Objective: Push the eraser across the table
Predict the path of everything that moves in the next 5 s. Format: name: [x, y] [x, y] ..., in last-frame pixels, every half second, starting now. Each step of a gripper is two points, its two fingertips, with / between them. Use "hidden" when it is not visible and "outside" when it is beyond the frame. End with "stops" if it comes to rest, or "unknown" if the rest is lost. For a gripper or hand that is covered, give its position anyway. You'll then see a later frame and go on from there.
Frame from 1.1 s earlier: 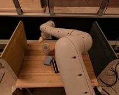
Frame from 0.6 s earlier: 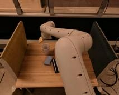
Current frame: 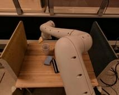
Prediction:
robot's right gripper: [39, 43]/[49, 39] [39, 43]/[49, 39] [40, 43]/[48, 39] [45, 42]/[46, 41] [51, 46]/[52, 46] [52, 53]/[52, 52] [55, 55]/[55, 55] [60, 61]/[61, 61] [50, 66]/[51, 66] [48, 67]/[49, 67] [47, 67]/[47, 67]

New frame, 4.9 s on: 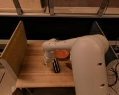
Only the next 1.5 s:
black eraser with white stripes: [56, 66] [56, 66] [57, 65] [61, 64]
robot's right gripper: [47, 67]/[48, 66] [46, 68]/[47, 68] [50, 69]/[50, 69] [57, 66]/[58, 66]

